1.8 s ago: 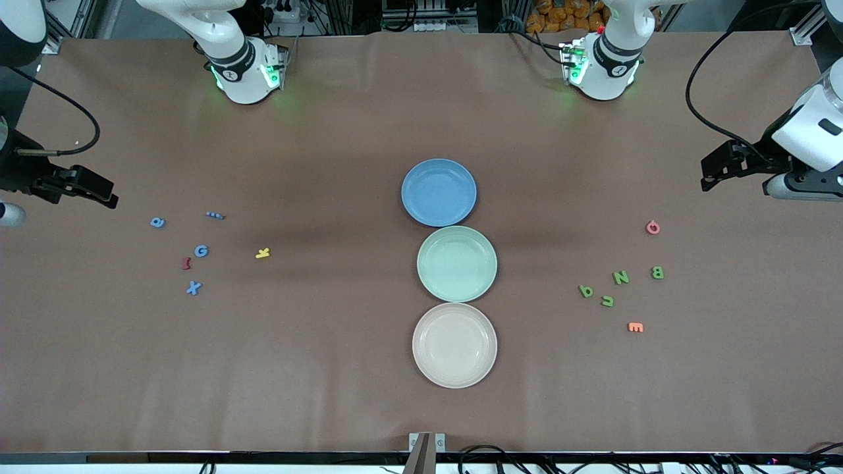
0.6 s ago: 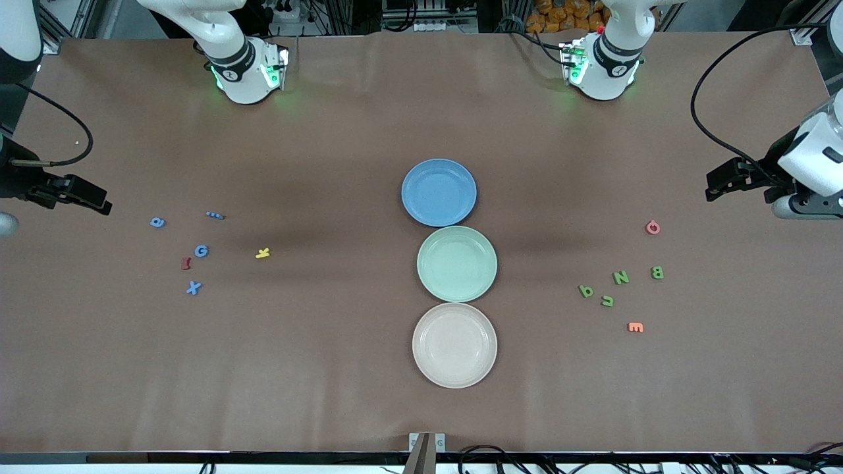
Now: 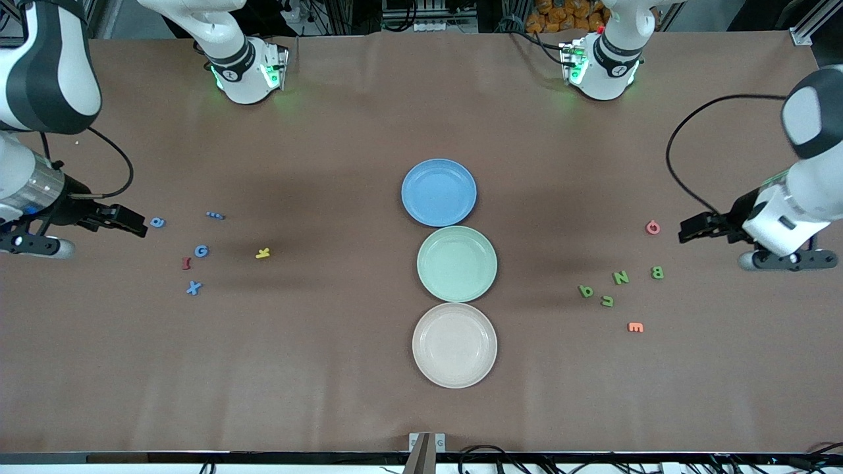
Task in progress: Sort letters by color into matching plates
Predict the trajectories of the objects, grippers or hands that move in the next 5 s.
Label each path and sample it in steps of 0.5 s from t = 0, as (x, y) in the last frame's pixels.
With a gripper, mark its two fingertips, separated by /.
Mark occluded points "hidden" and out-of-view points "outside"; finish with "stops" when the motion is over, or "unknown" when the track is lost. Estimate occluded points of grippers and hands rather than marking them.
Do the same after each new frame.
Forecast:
green letter N: (620, 276) (620, 276) (620, 276) (620, 276) (620, 276) (620, 276) (620, 276) (620, 276) (620, 279) (606, 280) (548, 270)
robot's left gripper: (682, 240)/(726, 239) (645, 257)/(684, 254) (630, 274)/(664, 272) (619, 282)/(650, 279) (614, 279)/(643, 274) (610, 280)/(636, 275) (611, 280)/(634, 276) (612, 280)/(630, 276) (615, 281)/(627, 279) (599, 283)/(611, 281) (546, 272)/(557, 269)
robot's right gripper: (100, 227)/(143, 233) (110, 226)/(149, 229) (117, 219)/(151, 225) (117, 209)/(149, 218) (129, 210)/(158, 220) (136, 211)/(163, 222) (140, 212)/(167, 223) (141, 213)/(168, 224) (143, 213)/(169, 224) (149, 216)/(167, 223) (152, 219)/(162, 223)

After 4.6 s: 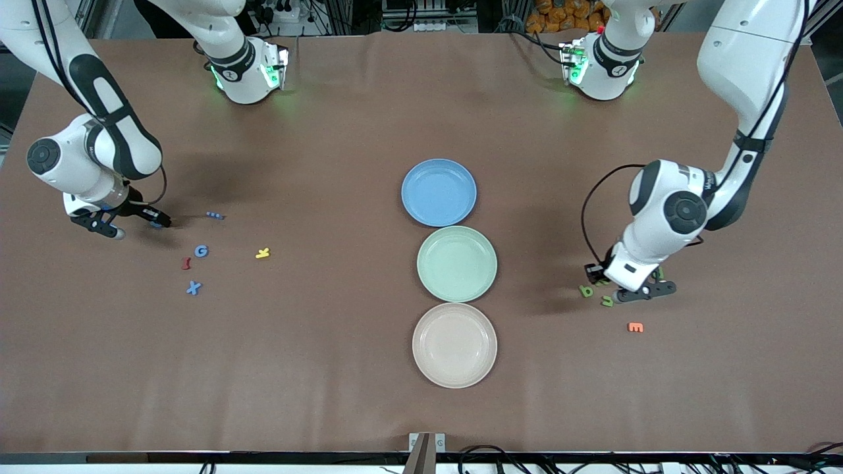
small blue rounded letter: (158, 222) (158, 222) (157, 225) (163, 230) (195, 234) (255, 227) (312, 203) (361, 194) (394, 192) (421, 190) (421, 193)
green letter N: (602, 279) (541, 269) (498, 261) (479, 261) stops
robot's left gripper: (592, 281)/(604, 279) (537, 270)/(549, 267) (486, 258)/(497, 254) (477, 261)/(488, 256) (483, 277)/(513, 264) (557, 296)/(594, 288) (579, 291)/(614, 287) (574, 290)/(604, 286) (572, 293)/(598, 284) stops
robot's right gripper: (149, 216)/(167, 223) (152, 219)/(162, 223) (152, 219)/(162, 224) (154, 225)/(165, 229) (188, 231)/(199, 235) (253, 225)/(264, 230) (309, 201)/(321, 206) (355, 188)/(368, 193) (393, 186)/(405, 190) (411, 182)/(423, 186) (418, 181)/(431, 185)

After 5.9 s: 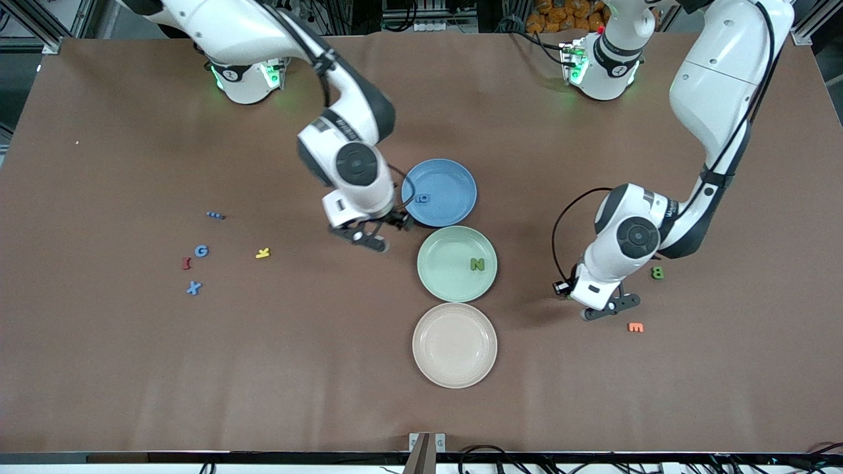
green letter P: (566, 292) (521, 281) (476, 270) stops
robot's left gripper: (564, 294)/(574, 291) (507, 281)/(516, 277) (475, 271)/(484, 268) (470, 280)/(495, 269) (535, 302)/(565, 292) (598, 308)/(628, 302) (598, 310)/(623, 306) (597, 308)/(619, 305) (598, 306)/(614, 303) (599, 305)/(609, 303) (580, 306)/(591, 305)
robot's right gripper: (365, 213)/(399, 226) (271, 253)/(306, 266) (194, 266)/(228, 281) (151, 254)/(180, 275) (179, 254)/(189, 286) (185, 239)/(184, 273) (196, 225)/(193, 257) (204, 213)/(201, 244) (207, 207)/(205, 237) (210, 202)/(208, 232) (212, 200)/(212, 229)

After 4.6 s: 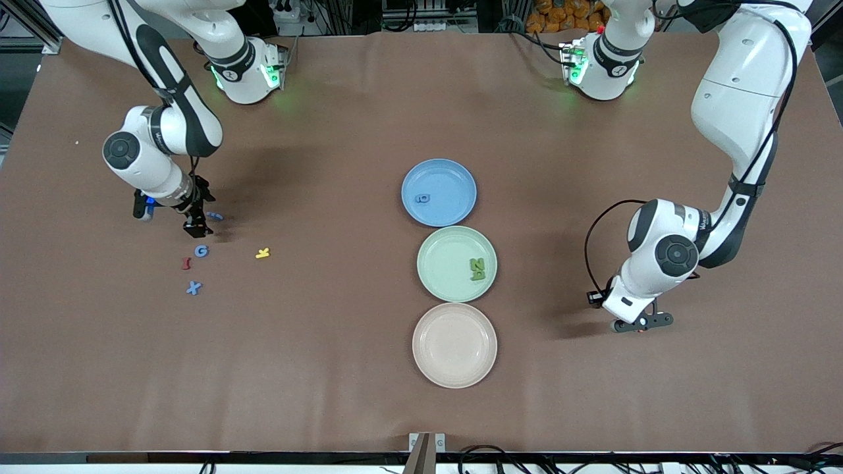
narrow blue letter: (215, 215) (215, 215) (215, 215) (215, 215) (210, 213) (223, 216) (269, 205) (326, 184) (380, 167) (411, 172) hidden
robot's left gripper: (598, 305)/(609, 304) (575, 305)/(586, 304) (521, 295)/(532, 294) (497, 287)/(508, 285) (481, 281)/(492, 279) (471, 278)/(482, 275) (465, 278)/(476, 274) (482, 303)/(515, 292) (553, 309)/(594, 305) (621, 302)/(663, 305) (636, 289)/(673, 293)
robot's right gripper: (211, 201)/(209, 231) (213, 200)/(212, 228) (214, 207)/(215, 223) (215, 214)/(215, 217) (213, 213)/(214, 216) (218, 217)/(220, 219) (270, 218)/(273, 219) (321, 189)/(325, 190) (368, 173)/(371, 173) (403, 174)/(407, 174) (424, 176)/(428, 175)

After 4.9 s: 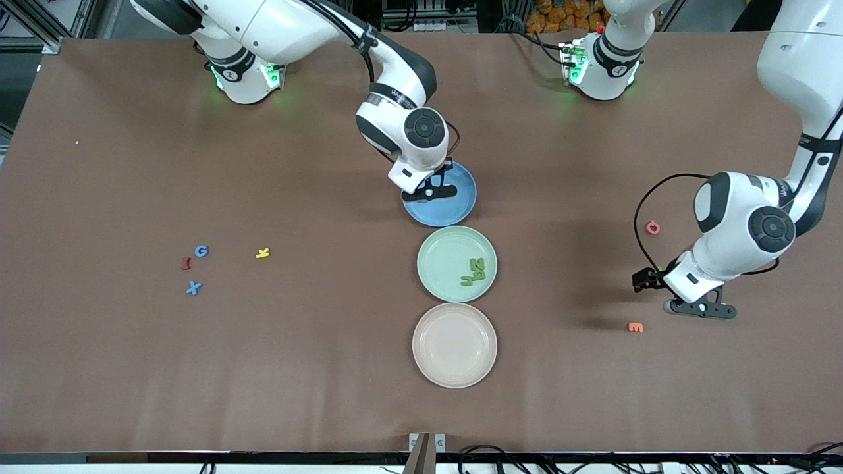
robot's left gripper: (638, 290)/(675, 294) (640, 287)/(677, 293) (641, 286)/(676, 292) (639, 284)/(667, 288) (638, 282)/(666, 286) (642, 280)/(669, 283) (643, 277)/(670, 280) (651, 276)/(663, 278) (648, 277)/(659, 278) (627, 290)/(638, 291) (580, 290)/(591, 289)
robot's right gripper: (423, 174)/(427, 174) (413, 185)/(436, 184) (356, 223)/(392, 226) (263, 262)/(302, 267) (222, 269)/(259, 272) (196, 258)/(231, 260) (177, 252)/(211, 254) (187, 251)/(219, 253) (190, 250)/(218, 252) (196, 250)/(214, 252) (198, 251)/(209, 252)

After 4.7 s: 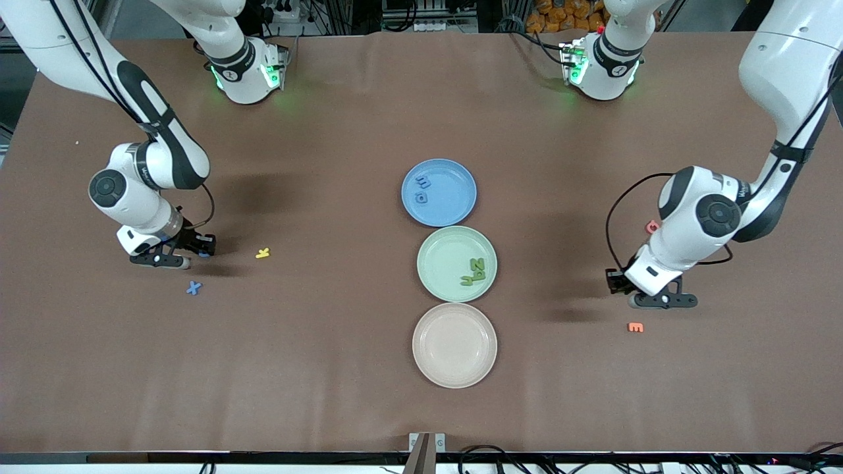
blue letter G: (203, 252) (205, 252) (217, 253) (258, 252) (313, 234) (366, 217) (407, 204) (414, 201) stops
robot's left gripper: (614, 291)/(625, 292) (563, 287)/(573, 286) (521, 282)/(532, 280) (508, 284)/(518, 282) (492, 284)/(502, 282) (475, 282)/(485, 280) (462, 279)/(472, 277) (451, 277)/(467, 274) (463, 295)/(497, 285) (503, 283)/(542, 268) (587, 252)/(632, 237)
robot's right gripper: (198, 251)/(211, 252) (198, 251)/(210, 252) (212, 250)/(224, 251) (254, 250)/(266, 253) (310, 237)/(322, 241) (358, 215)/(369, 218) (396, 202)/(407, 206) (412, 192)/(425, 196) (399, 191)/(429, 202) (347, 230)/(379, 241) (274, 266)/(306, 277)

